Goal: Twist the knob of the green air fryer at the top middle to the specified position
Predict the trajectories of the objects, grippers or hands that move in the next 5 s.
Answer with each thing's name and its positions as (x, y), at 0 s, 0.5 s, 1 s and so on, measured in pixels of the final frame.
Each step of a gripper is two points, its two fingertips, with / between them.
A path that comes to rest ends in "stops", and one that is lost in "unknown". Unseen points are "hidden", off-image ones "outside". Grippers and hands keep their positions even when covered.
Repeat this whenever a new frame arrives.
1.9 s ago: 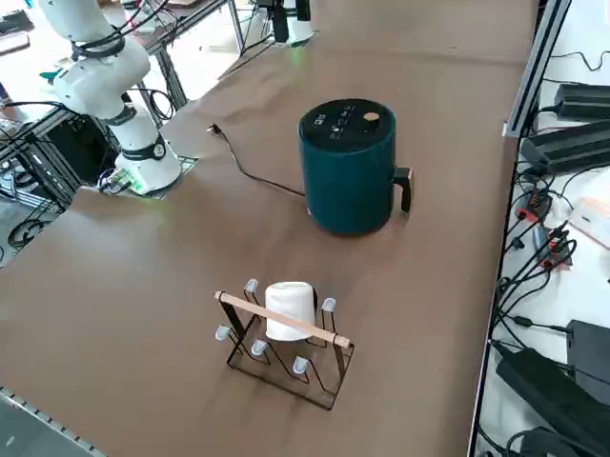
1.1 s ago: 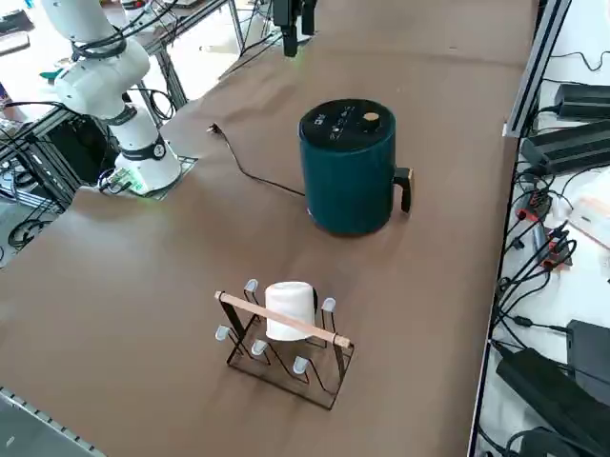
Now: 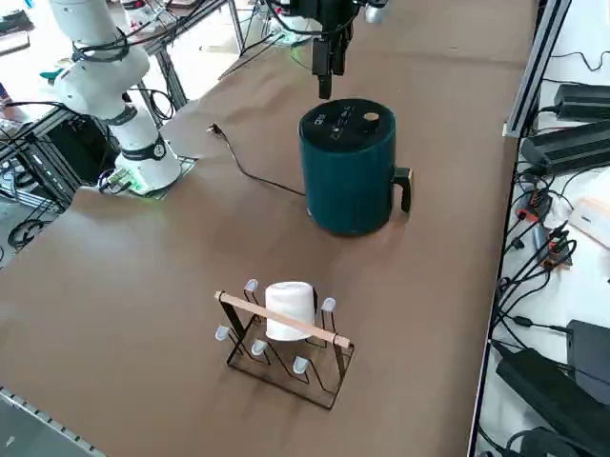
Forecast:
gripper: (326, 98)/(340, 75) (348, 103)/(358, 80) (360, 131)/(370, 107) (369, 133)/(377, 109) (368, 132)/(376, 108) (363, 131)/(372, 107) (362, 131)/(371, 109) (363, 131)/(370, 112) (364, 130)/(369, 115) stops

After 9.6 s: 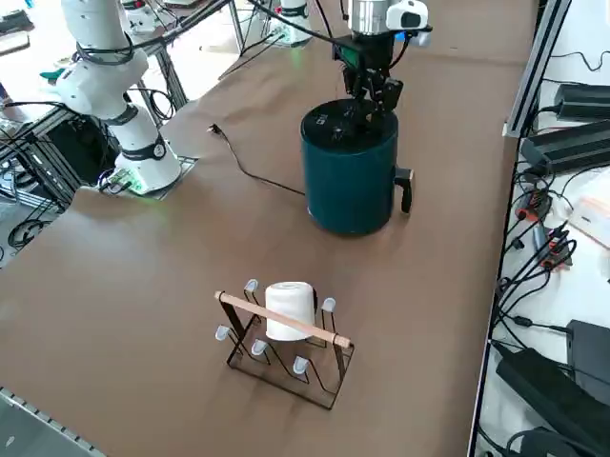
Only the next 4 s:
gripper: (376, 131)/(363, 124) (377, 131)/(364, 125) (388, 130)/(360, 118) (391, 128)/(361, 115) (391, 115)/(363, 102) (379, 86)/(362, 71) (362, 73)/(363, 55) (339, 68)/(356, 49) (320, 59)/(343, 38)

